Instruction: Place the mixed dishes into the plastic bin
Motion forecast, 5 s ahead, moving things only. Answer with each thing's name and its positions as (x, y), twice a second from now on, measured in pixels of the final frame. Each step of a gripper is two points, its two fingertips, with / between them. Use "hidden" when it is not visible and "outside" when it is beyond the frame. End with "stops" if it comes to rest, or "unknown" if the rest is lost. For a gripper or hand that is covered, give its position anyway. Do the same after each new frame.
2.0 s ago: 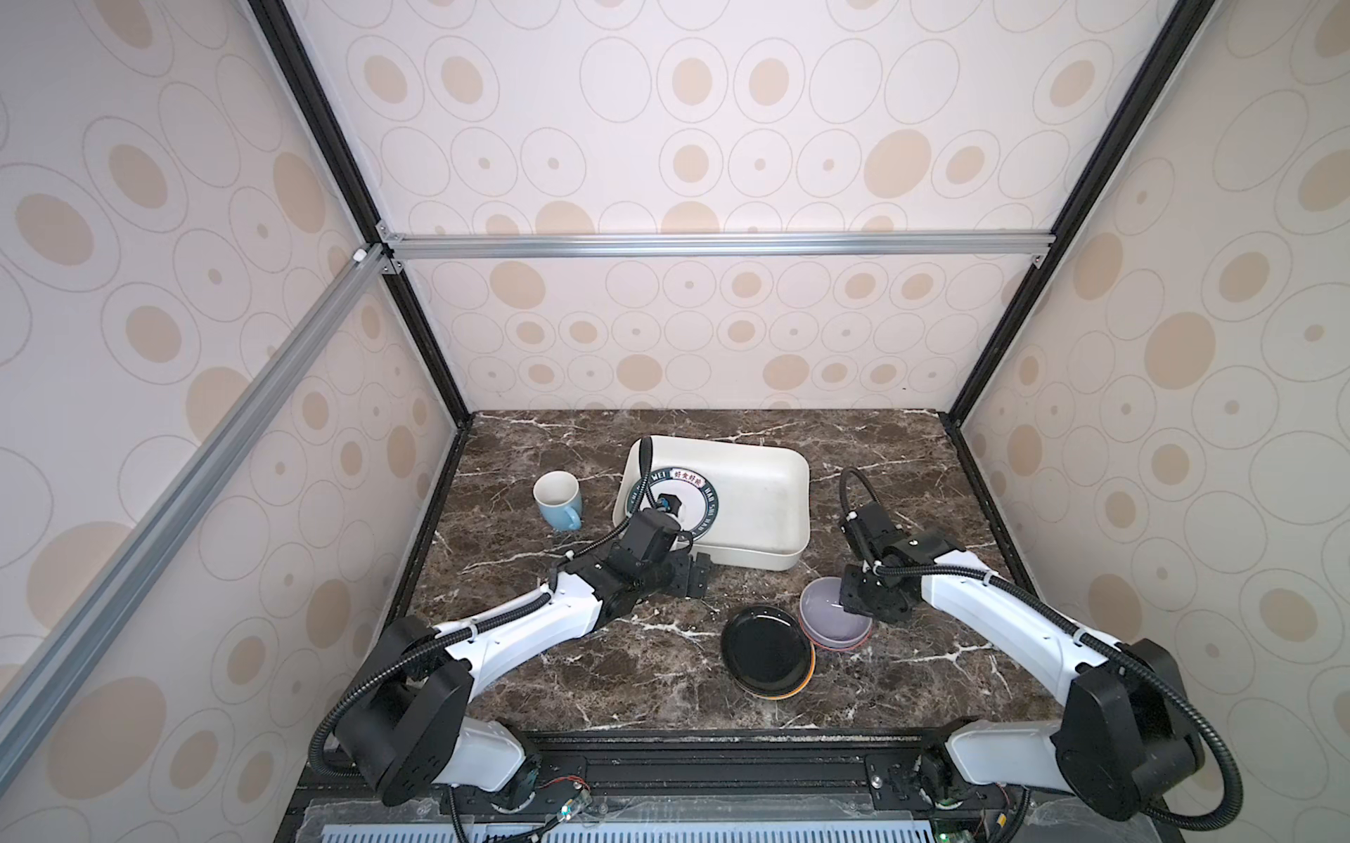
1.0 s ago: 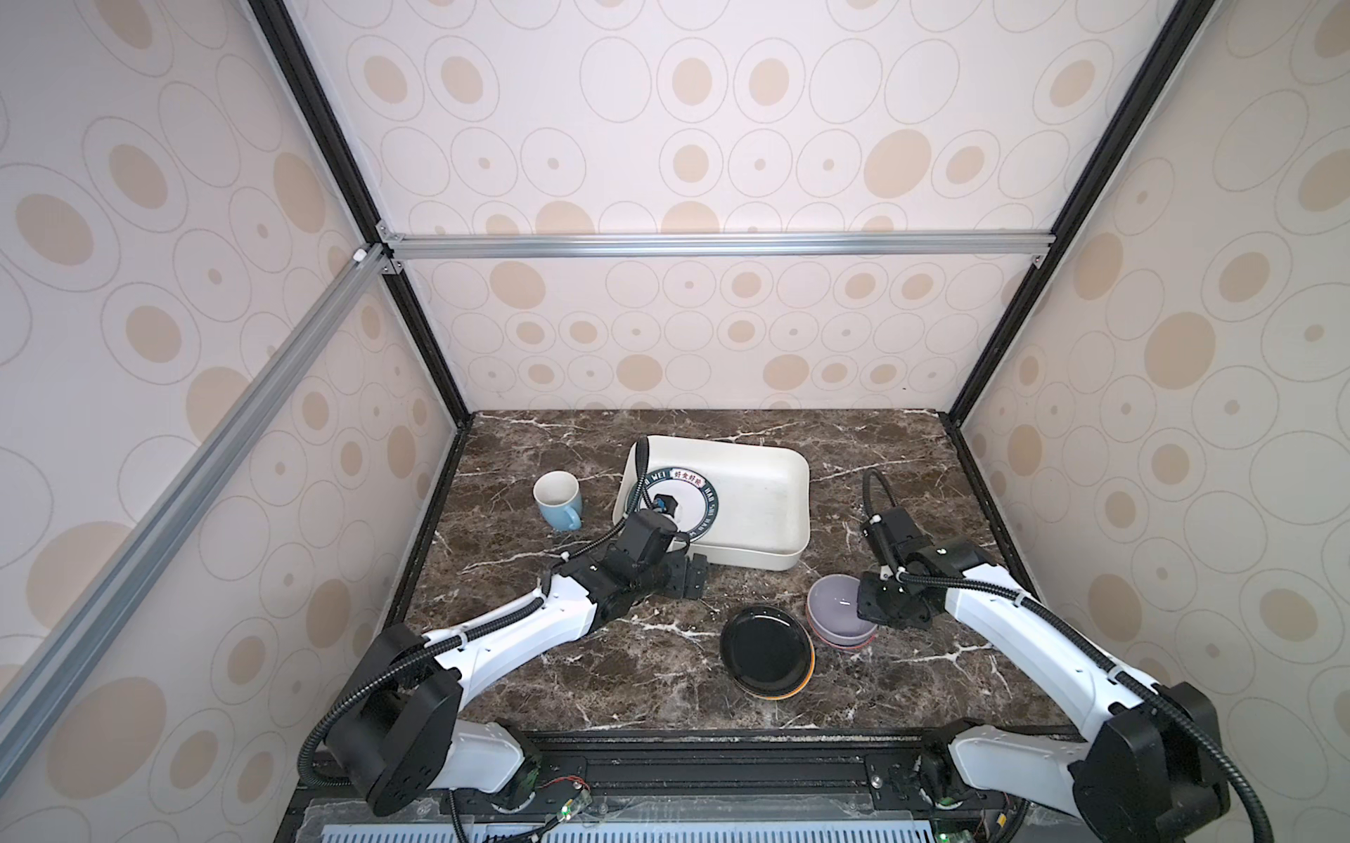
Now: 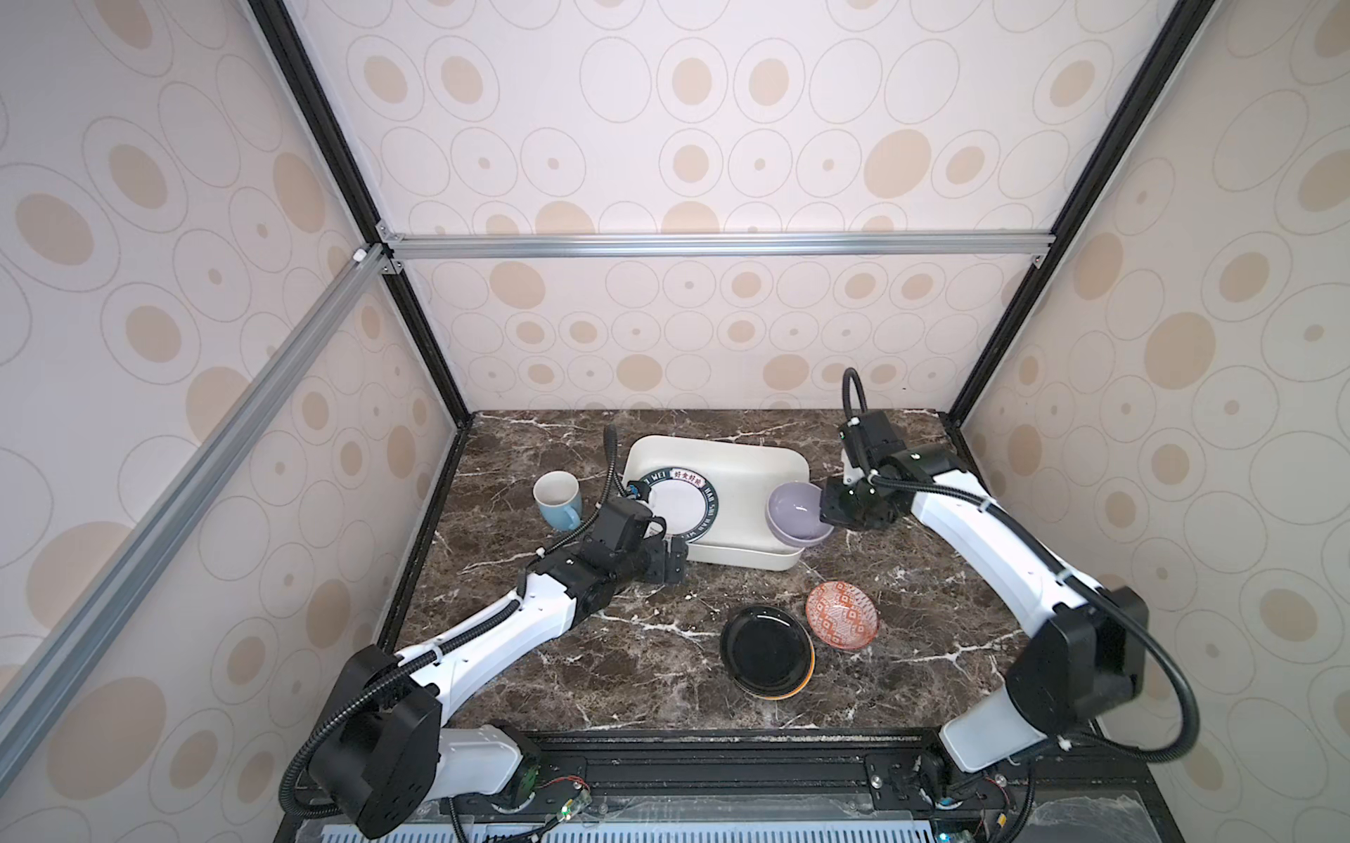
purple bowl: (799, 514) (755, 466) (762, 478) stops
red patterned bowl: (840, 615) (840, 615) (840, 615) (840, 615) (840, 615) (840, 615) (835, 617) (835, 580) (787, 483) (778, 478) (770, 474)
robot's left gripper: (633, 543)/(685, 550) (617, 536)/(669, 539) (614, 536)/(665, 539) (612, 533)/(664, 536) (621, 561)/(671, 564) (682, 595)/(730, 613) (676, 592)/(727, 609) (670, 570)/(722, 585) (650, 541)/(702, 551) (633, 535)/(684, 542) (632, 539)/(683, 545)
robot's right gripper: (830, 513)/(832, 514) (780, 462)/(782, 462) (787, 475)/(789, 475) (787, 469)/(801, 470) (836, 521)/(855, 524) (857, 620)/(883, 627) (858, 625)/(863, 626) (863, 585)/(865, 585) (815, 486)/(817, 487) (783, 463)/(784, 463) (775, 469)/(794, 473)

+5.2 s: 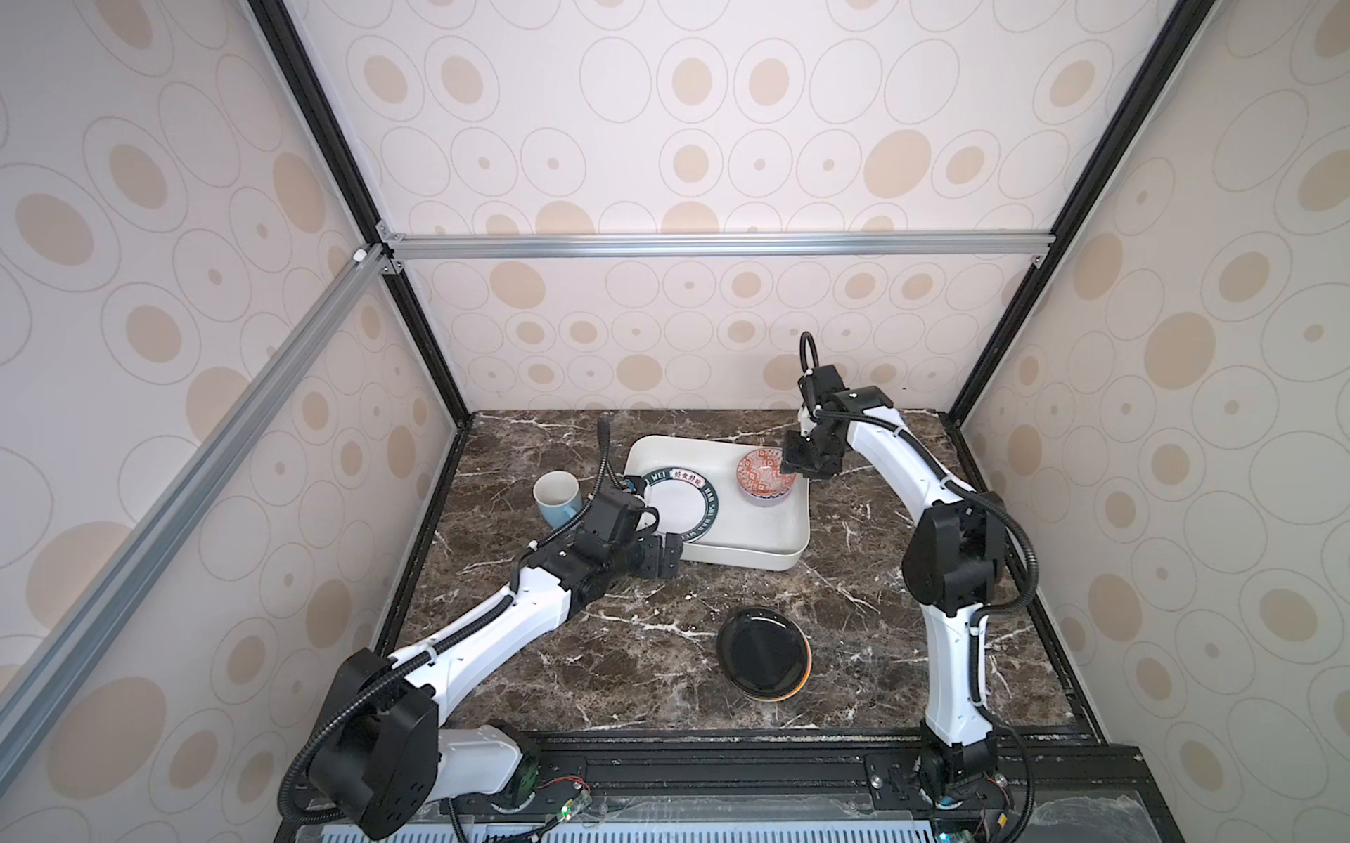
black plate: (762, 651) (762, 651) (762, 651) (764, 651) (776, 650) (774, 639) (769, 628) (759, 611) (723, 555) (689, 512) (674, 503)
robot's left gripper: (628, 540)/(679, 547) (617, 569)/(668, 574) (669, 636)/(717, 652) (678, 645)/(714, 657) (691, 637)/(727, 649) (695, 632)/(732, 644) (678, 613)/(719, 624) (654, 611)/(697, 620) (617, 576)/(672, 579) (585, 535)/(642, 533) (580, 537)/(635, 536)
robot's right gripper: (782, 465)/(803, 469) (799, 562)/(823, 565) (802, 645)/(825, 647) (795, 640)/(817, 642) (805, 644)/(814, 644) (812, 626)/(814, 626) (813, 617)/(813, 617) (798, 595)/(799, 595) (765, 545)/(766, 545) (723, 486)/(724, 486) (707, 491)/(708, 491)

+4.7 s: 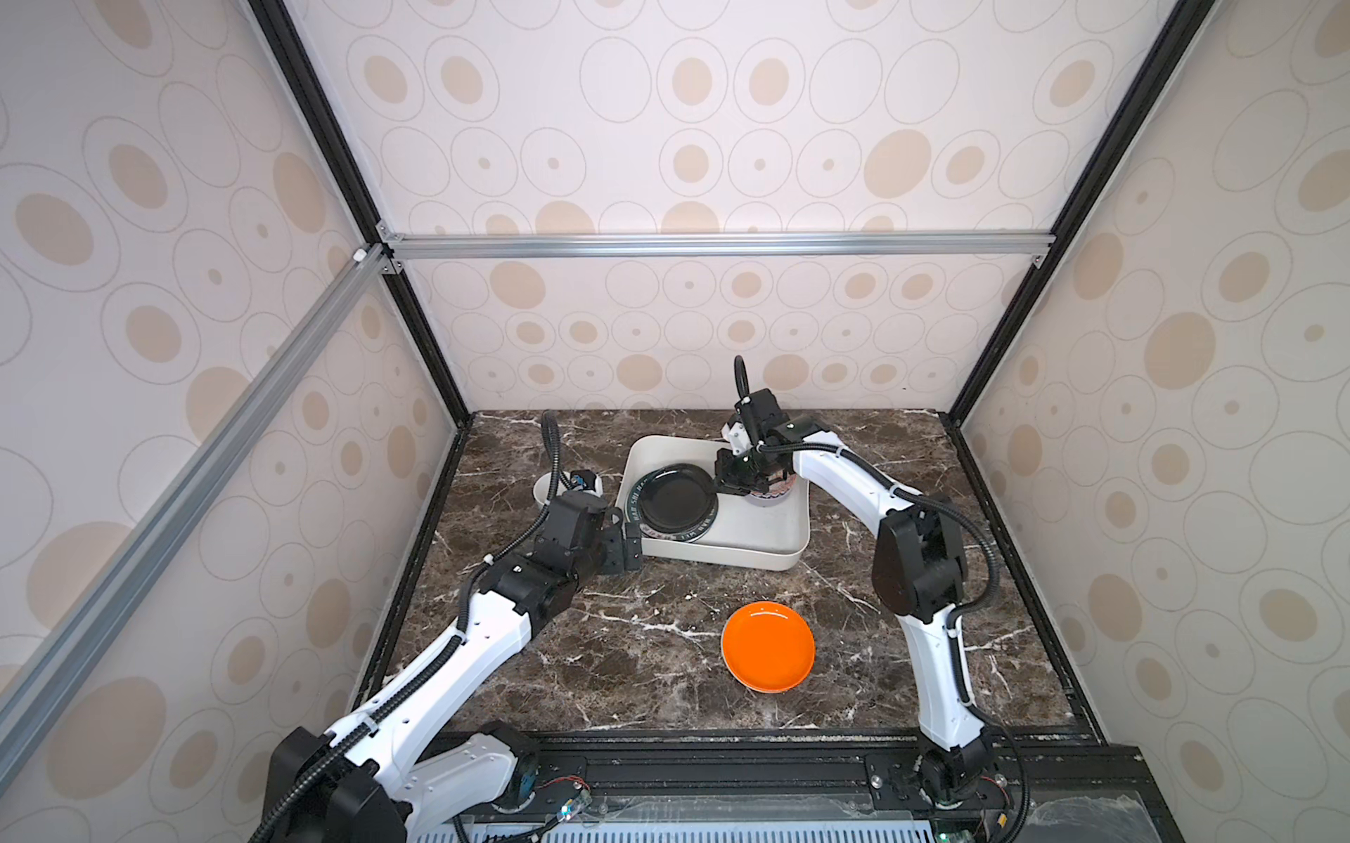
orange plate: (768, 647) (768, 647) (768, 647) (768, 647) (768, 647) (764, 644) (767, 621) (750, 568) (704, 510) (673, 502) (673, 502)
robot's left gripper: (581, 535)/(637, 533) (583, 539)/(637, 538) (590, 544)/(643, 542) (656, 603)/(704, 613) (693, 643)/(741, 660) (694, 639)/(743, 656) (679, 613)/(730, 628) (634, 586)/(687, 594) (597, 557)/(652, 558) (584, 555)/(637, 554) (588, 554)/(640, 553)
robot's right gripper: (711, 484)/(711, 484) (704, 487)/(709, 488) (723, 491)/(736, 493) (792, 620)/(807, 622) (805, 641)/(818, 643) (805, 639)/(807, 640) (806, 609)/(807, 609) (792, 563)/(793, 563) (734, 489)/(734, 489) (705, 491)/(705, 491) (707, 490)/(720, 492)

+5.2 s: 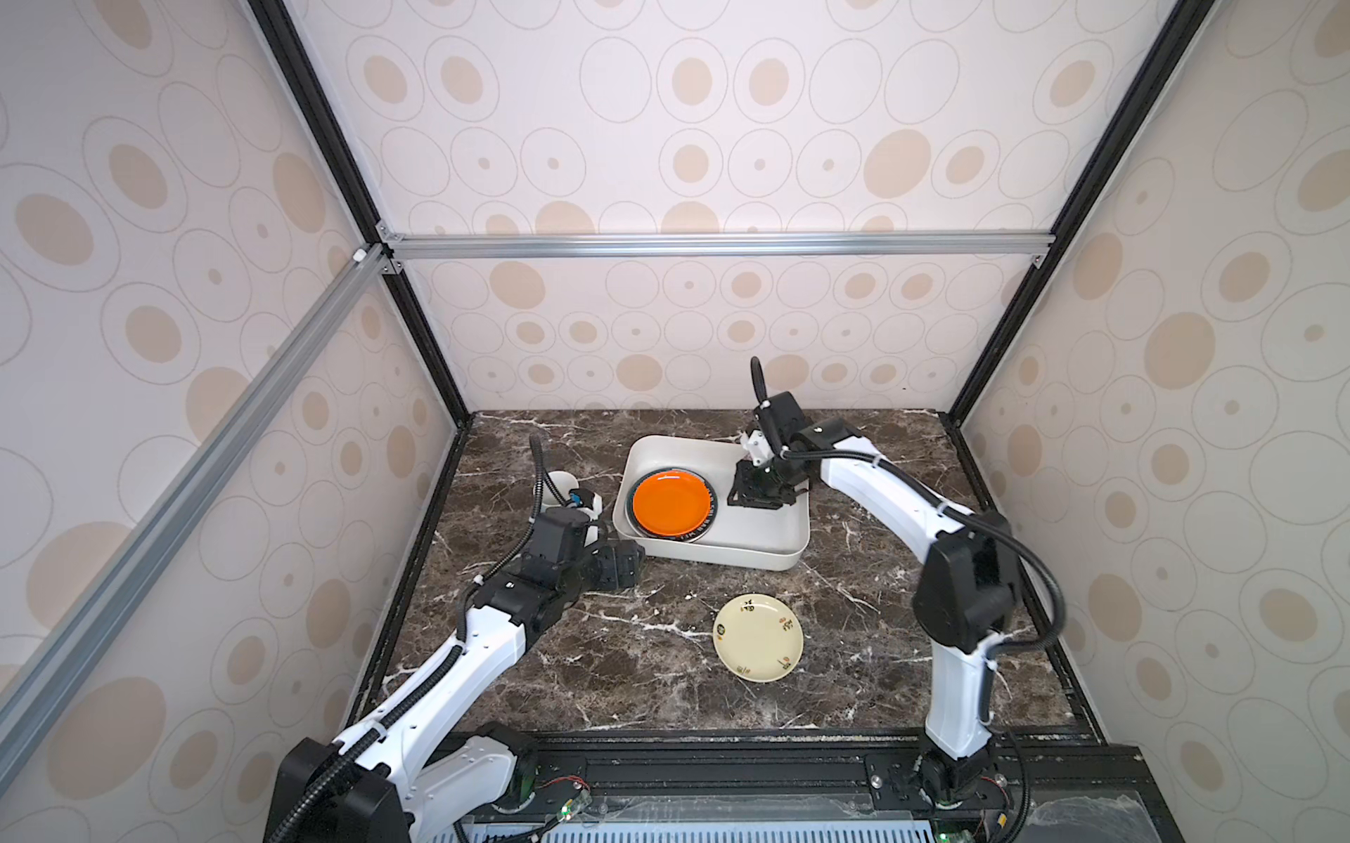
cream patterned plate: (757, 639) (757, 639) (757, 639) (756, 631) (748, 596) (702, 518) (674, 496) stops
robot's left gripper: (592, 554)/(642, 552) (639, 605)/(686, 613) (674, 650)/(722, 665) (669, 638)/(718, 652) (640, 612)/(693, 621) (593, 560)/(649, 561) (563, 536)/(619, 531) (548, 534)/(604, 526) (519, 526)/(573, 512) (511, 502)/(558, 489) (527, 501)/(557, 493)
robot's right gripper: (728, 498)/(741, 500) (795, 624)/(811, 626) (796, 644)/(811, 647) (790, 639)/(795, 640) (787, 589)/(787, 590) (732, 502)/(733, 502) (706, 484)/(707, 485) (693, 497)/(708, 500) (697, 483)/(720, 484) (715, 519)/(739, 518) (725, 526)/(750, 522)

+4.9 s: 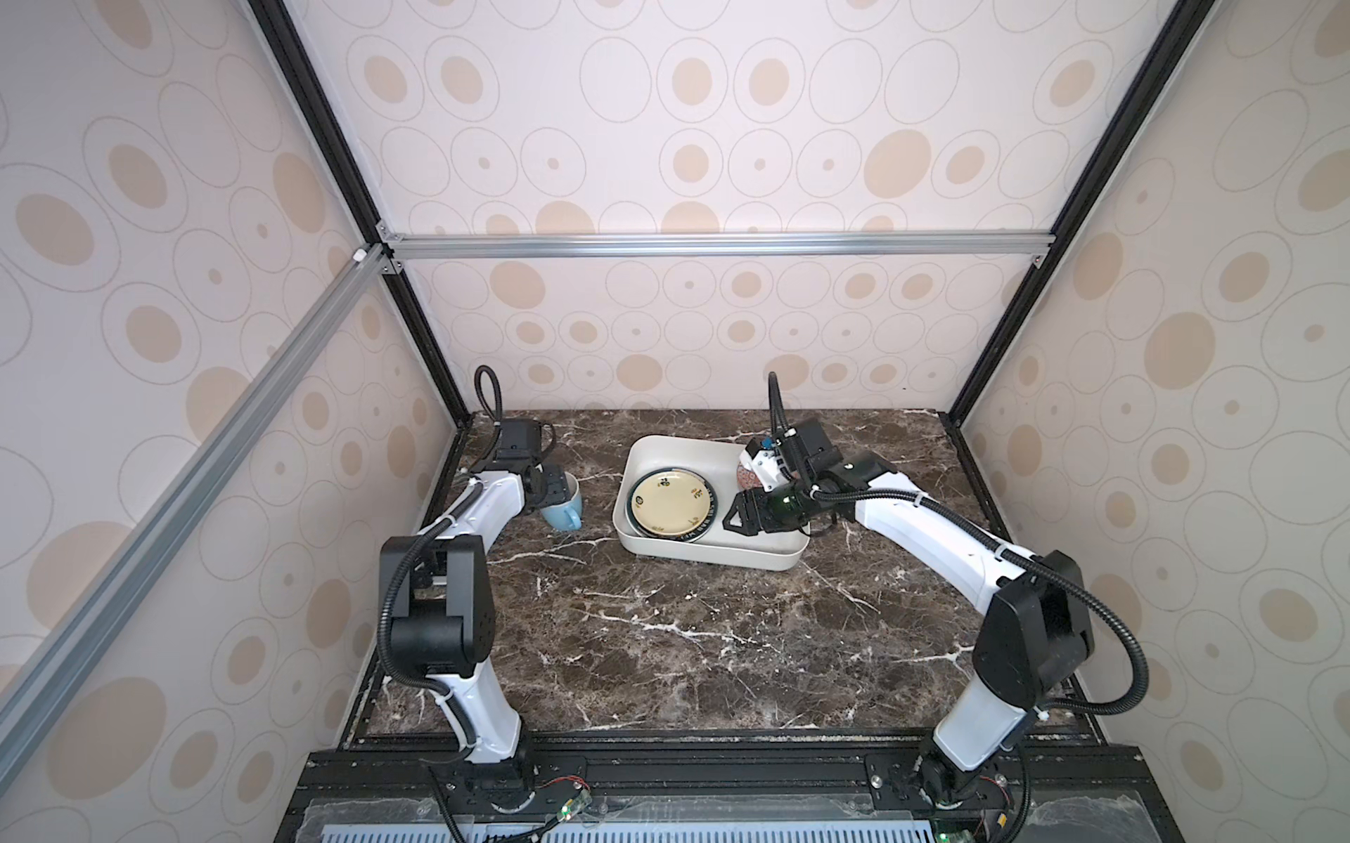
light blue mug: (559, 502) (561, 499) (561, 493) (640, 482) (734, 506) (754, 515) stops
robot's left gripper: (521, 498)/(558, 488) (539, 495)/(544, 493) (539, 493)/(543, 492) (629, 474)/(633, 474) (716, 502)/(720, 502) (735, 502)/(739, 503) (732, 506)/(740, 507) (724, 498)/(739, 501) (585, 480)/(611, 478) (596, 518)/(618, 516) (614, 519)/(622, 518)
robot's right gripper: (723, 522)/(748, 519) (731, 535)/(756, 532) (741, 537)/(766, 534) (761, 544)/(788, 541) (798, 559)/(829, 556) (810, 569)/(840, 567) (810, 574)/(840, 573) (812, 575)/(844, 573) (815, 569)/(847, 568) (798, 554)/(830, 555) (791, 546)/(823, 547)

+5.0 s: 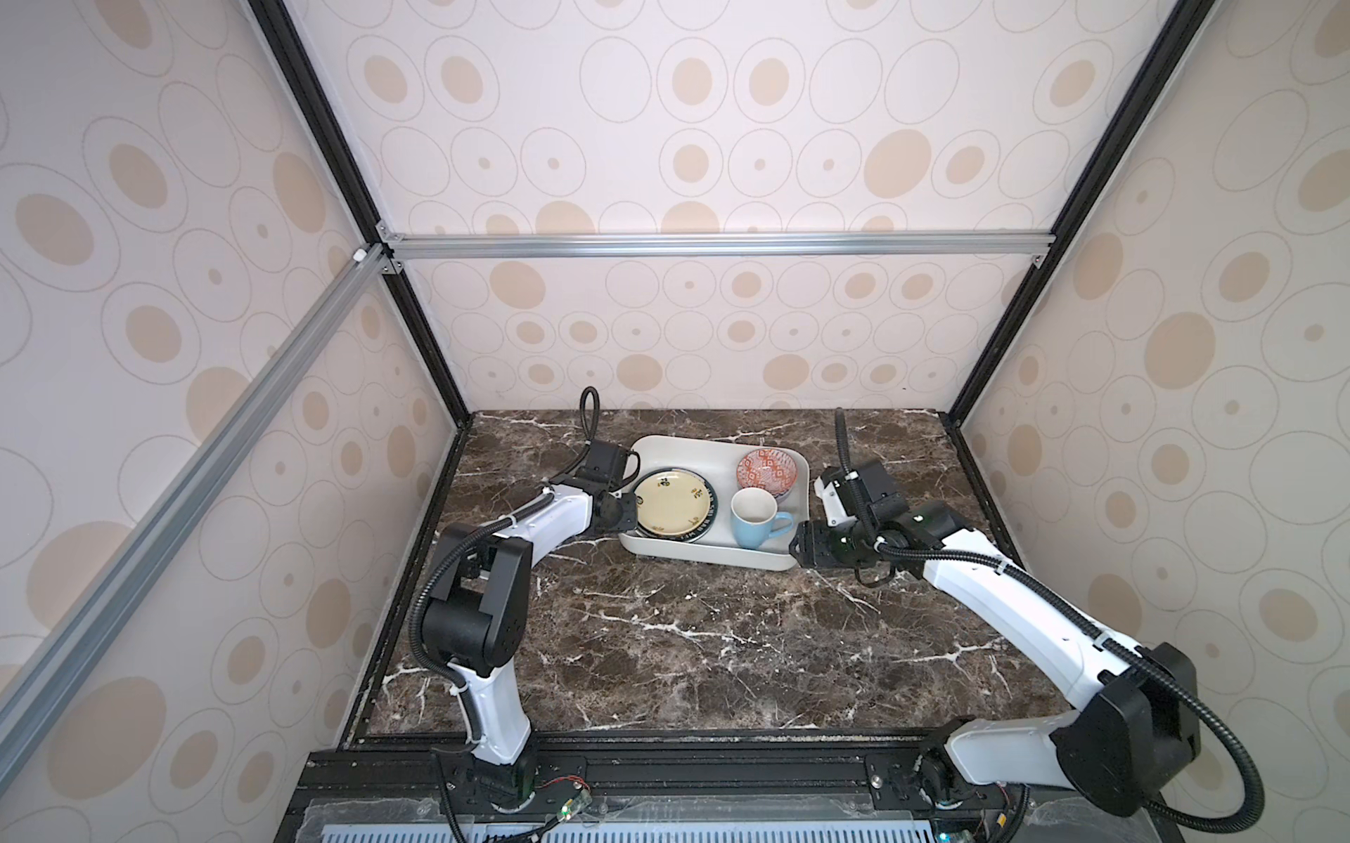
robot's left gripper: (614, 519)/(622, 518) (608, 521)/(610, 521) (597, 531)/(600, 531) (570, 524)/(621, 520) (531, 512)/(586, 505) (512, 513)/(566, 509) (500, 526)/(554, 521) stops
robot's right gripper: (791, 546)/(823, 547) (789, 547)/(820, 548) (789, 547)/(822, 548) (793, 537)/(845, 537) (827, 513)/(882, 515) (836, 510)/(889, 512) (845, 503)/(897, 501) (847, 529)/(899, 525) stops

